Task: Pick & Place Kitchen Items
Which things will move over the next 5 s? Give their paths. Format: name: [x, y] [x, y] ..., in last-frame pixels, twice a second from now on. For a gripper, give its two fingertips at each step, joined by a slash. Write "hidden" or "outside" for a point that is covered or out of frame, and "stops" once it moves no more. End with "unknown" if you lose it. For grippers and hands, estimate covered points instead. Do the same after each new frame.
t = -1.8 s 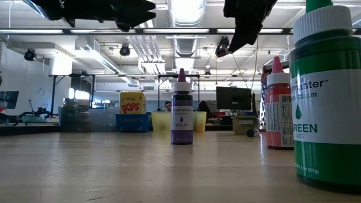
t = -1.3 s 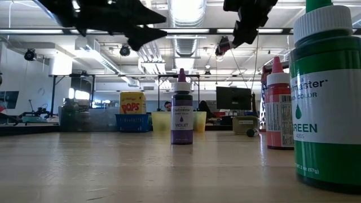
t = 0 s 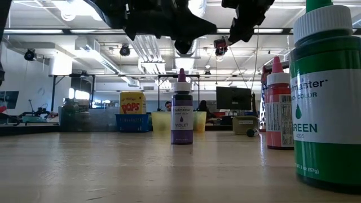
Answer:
small pink tube: [222, 43] [222, 45] [222, 48] [223, 48] [224, 48] [224, 51] [221, 61] [209, 73] [201, 78] [202, 81] [203, 86]
robot's left gripper: [215, 29]/[215, 27] [218, 33]/[218, 32] [219, 41]/[219, 40] [221, 47]/[221, 46] [221, 46]/[221, 45] [195, 19]/[195, 18] outside outside outside outside [138, 0]/[139, 0]
robot's right gripper: [230, 41]/[229, 43] [229, 41]/[229, 43] [229, 41]/[228, 43] [228, 41]/[228, 42] [228, 40]/[228, 42] [229, 42]/[229, 43] [224, 55]/[224, 56] [210, 67]/[210, 68] [201, 73]/[201, 73] [205, 76]/[205, 76] [204, 80]/[204, 80]

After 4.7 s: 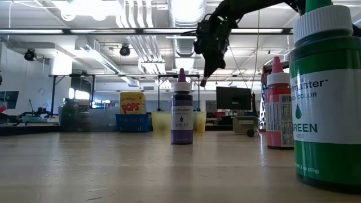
small pink tube: [204, 82] [203, 89] [203, 96] [202, 101] [201, 105] [199, 110] [198, 115] [197, 117] stops
robot's left gripper: outside [138, 1]/[139, 1] stops
robot's right gripper: [206, 76]/[206, 77] [202, 87]/[202, 88] [204, 93]/[205, 93] [205, 94]/[205, 94] [199, 97]/[199, 97] [202, 105]/[202, 105] [202, 110]/[202, 111] [202, 113]/[202, 113] stops

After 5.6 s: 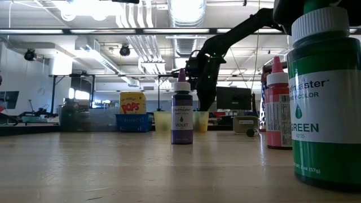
robot's right gripper: [202, 115]/[202, 116] [202, 110]/[202, 111] [208, 92]/[208, 92] [214, 61]/[214, 61] [237, 63]/[237, 63] [276, 88]/[276, 88] [286, 101]/[293, 103] [294, 112]/[310, 114] [299, 129]/[313, 131] [304, 131]/[315, 133] [275, 112]/[282, 114]

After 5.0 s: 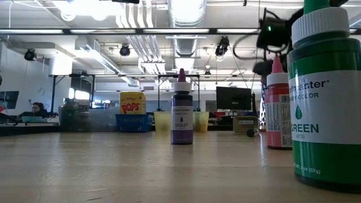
red food coloring bottle: hidden [206, 91] [194, 96] [180, 103] [165, 109] [163, 112] stops
robot's right gripper: [275, 112]/[282, 114] [208, 75]/[211, 78] [168, 81]/[172, 83] [162, 90]/[166, 92] [157, 94]/[161, 95] [156, 98]/[160, 100] [156, 90]/[161, 93] [181, 58]/[183, 61] [255, 36]/[255, 44] [294, 67]/[292, 79] [293, 73]/[294, 91]

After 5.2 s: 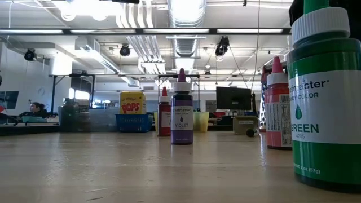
pink food coloring bottle: [280, 108] [280, 108] [280, 108] [276, 108] [248, 76] [195, 43] [156, 56] [134, 89] [124, 104] [125, 103] [128, 100]
robot's right gripper: [289, 74]/[292, 92] [282, 74]/[280, 87] [273, 79]/[272, 88] [271, 85]/[270, 90] [248, 60]/[248, 64] [194, 10]/[195, 13] [138, 42]/[140, 46] [123, 86]/[126, 89] [120, 88]/[123, 91] [121, 84]/[125, 87] [124, 81]/[128, 84]

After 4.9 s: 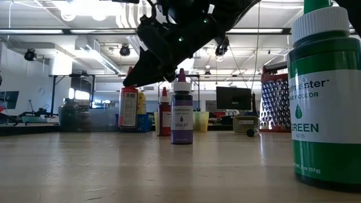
pink food coloring bottle: [129, 101] [124, 96] [127, 106] [126, 110] stops
robot's right gripper: [125, 82]/[128, 85] [121, 79]/[126, 82] [123, 89]/[128, 92] [124, 92]/[130, 95] [123, 79]/[131, 84] [171, 30]/[174, 37] outside/[285, 27] outside/[316, 23] [360, 37]/[314, 69] [351, 42]/[300, 79] [343, 10]/[287, 62]

